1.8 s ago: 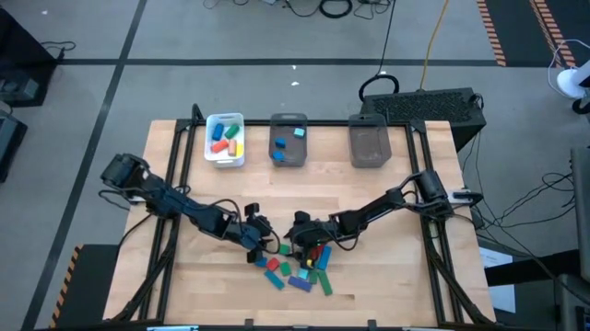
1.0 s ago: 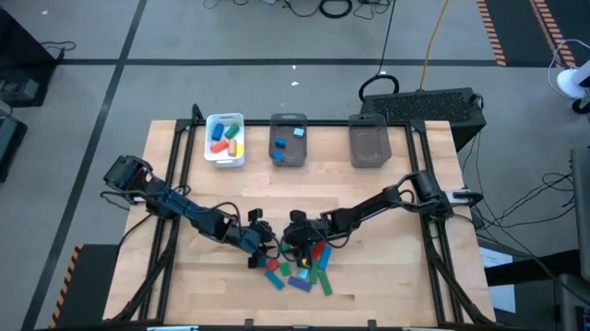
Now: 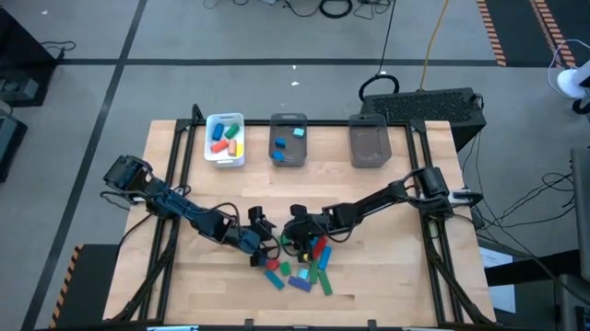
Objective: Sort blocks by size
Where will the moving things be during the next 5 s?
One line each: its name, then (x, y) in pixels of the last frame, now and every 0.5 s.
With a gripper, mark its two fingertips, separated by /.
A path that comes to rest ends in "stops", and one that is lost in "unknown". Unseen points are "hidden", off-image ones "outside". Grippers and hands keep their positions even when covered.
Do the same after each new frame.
green cube: (285, 239) (280, 235) (280, 235) (284, 219) (294, 184) (294, 161) (289, 146) stops
robot's left gripper: (276, 227)/(278, 246) (280, 227)/(281, 243) (280, 230)/(281, 239) (282, 217)/(284, 225) (290, 182)/(291, 190) (289, 145)/(292, 152) (286, 140)/(289, 147) (284, 138)/(287, 147) (272, 163)/(274, 173) (267, 200)/(268, 211) (264, 215)/(265, 226)
robot's right gripper: (284, 243)/(283, 236) (281, 239)/(281, 232) (281, 238)/(281, 230) (300, 219)/(302, 207) (321, 213)/(325, 202) (320, 215)/(324, 205) (318, 215)/(322, 205) (314, 211)/(317, 201) (293, 224)/(293, 212) (288, 248)/(286, 236) (287, 270)/(283, 259)

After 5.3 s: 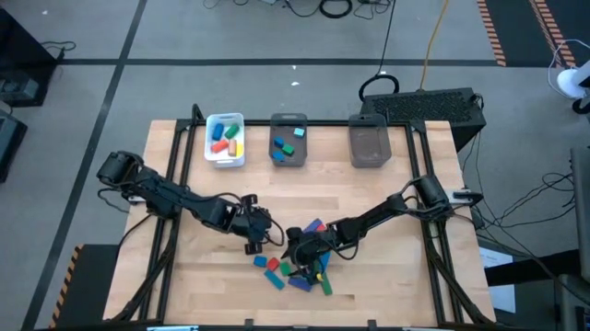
green cube: (285, 268) (284, 267) (284, 263) (285, 250) (286, 236) (280, 229) (276, 225) (275, 223) (276, 216) (281, 194) (287, 165)
long purple block: (300, 284) (300, 289) (300, 294) stops
robot's left gripper: (267, 219)/(268, 230) (268, 219)/(270, 230) (267, 222)/(268, 234) (268, 221)/(269, 232) (273, 224)/(272, 235) (275, 226)/(272, 236) (277, 218)/(275, 229) (281, 222)/(280, 227) (282, 216)/(282, 221) (286, 187)/(286, 192) (292, 145)/(293, 150)
robot's right gripper: (287, 275)/(281, 259) (285, 275)/(281, 258) (284, 271)/(281, 259) (288, 262)/(286, 253) (282, 243)/(282, 233) (278, 240)/(275, 232) (273, 230)/(269, 222) (274, 231)/(269, 224) (282, 221)/(278, 211) (304, 212)/(304, 201) (307, 227)/(306, 218)

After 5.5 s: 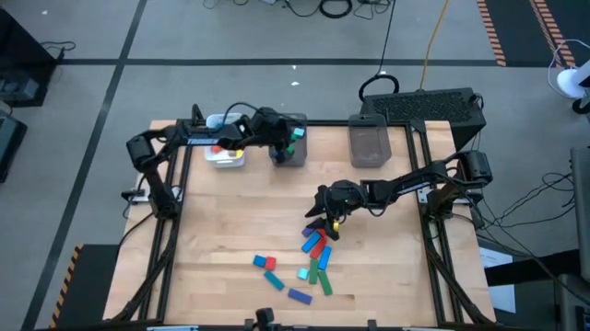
green cube: (292, 137) (290, 150) (289, 157) stops
robot's left gripper: (292, 135)/(294, 141) (291, 135)/(293, 141) (284, 146)/(285, 153) (266, 177)/(267, 184) (256, 202)/(258, 209) (255, 210)/(257, 217) (256, 208)/(258, 215) (256, 208)/(258, 215) (256, 207)/(259, 214) stops
robot's right gripper: (306, 226)/(305, 217) (305, 223)/(304, 214) (293, 223)/(293, 213) (279, 249)/(275, 235) (276, 265)/(270, 252) (273, 269)/(267, 256) (274, 270)/(267, 257) (279, 274)/(271, 262) (275, 274)/(266, 262) (274, 271)/(269, 265) (278, 262)/(275, 256)

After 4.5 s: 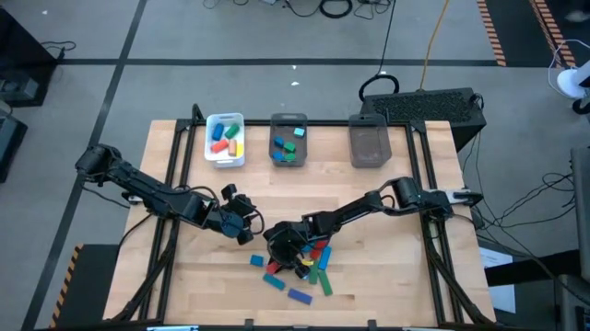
red cube: (273, 267) (279, 260) (289, 251) (296, 236) (297, 221) stops
robot's left gripper: (256, 207)/(259, 214) (256, 203)/(259, 210) (261, 203)/(264, 210) (273, 203)/(274, 211) (286, 217)/(285, 224) (293, 219)/(291, 228) (295, 212)/(293, 228) (296, 216)/(294, 227) (299, 218)/(297, 227) stops
robot's right gripper: (274, 271)/(269, 265) (278, 262)/(275, 256) (290, 257)/(286, 251) (297, 237)/(294, 231) (297, 224)/(295, 218) (298, 226)/(295, 219) (296, 224)/(293, 218) stops

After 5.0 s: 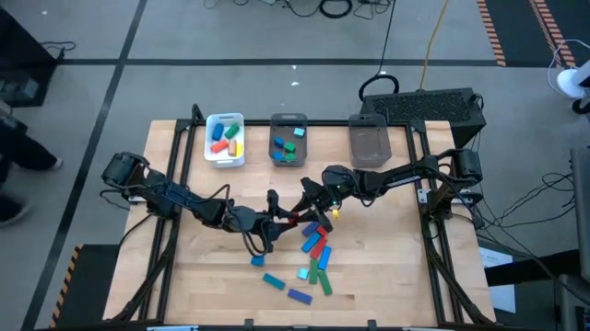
red cube: (293, 218) (291, 213) (292, 208) (293, 202) (293, 193) (290, 171) (287, 149) (285, 140) (286, 148) stops
robot's left gripper: (299, 215)/(298, 223) (298, 210)/(298, 217) (297, 208)/(297, 214) (297, 205)/(297, 212) (298, 186)/(299, 193) (290, 144)/(292, 150) (286, 132)/(288, 137) (290, 128)/(293, 133) (289, 129)/(292, 135) (278, 145)/(280, 150) (264, 189)/(265, 195)
robot's right gripper: (292, 221)/(290, 215) (291, 218)/(288, 209) (289, 213)/(286, 203) (297, 215)/(294, 201) (322, 199)/(321, 185) (323, 196)/(324, 182) (323, 192)/(325, 178) (323, 192)/(325, 179) (323, 193)/(326, 179) (311, 207)/(310, 193) (287, 232)/(285, 218)

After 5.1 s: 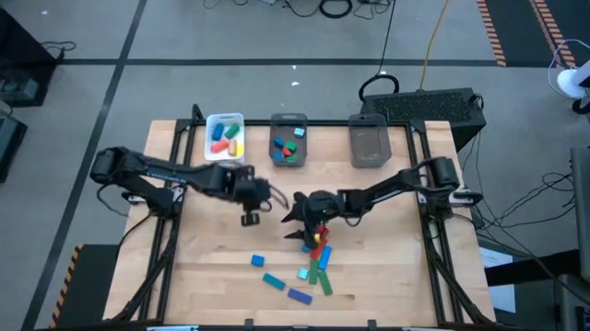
blue cube: (257, 260) (257, 260) (256, 260) (255, 259) (255, 258) (255, 256) (260, 252) (274, 236) (280, 228) (283, 223) (285, 219)
robot's left gripper: (261, 194)/(261, 201) (247, 220)/(248, 227) (241, 235)/(243, 242) (245, 238)/(246, 244) (247, 239)/(248, 246) (247, 240)/(249, 246) (248, 238)/(249, 245) (259, 236)/(259, 243) (279, 227)/(279, 234) (286, 218)/(283, 234) (289, 210)/(287, 224)
robot's right gripper: (284, 237)/(282, 223) (268, 257)/(265, 243) (258, 265)/(255, 250) (258, 265)/(256, 250) (257, 264)/(255, 251) (258, 259)/(257, 252) (261, 254)/(260, 248) (277, 241)/(275, 234) (291, 233)/(288, 228) (289, 230)/(286, 224) (287, 223)/(285, 218)

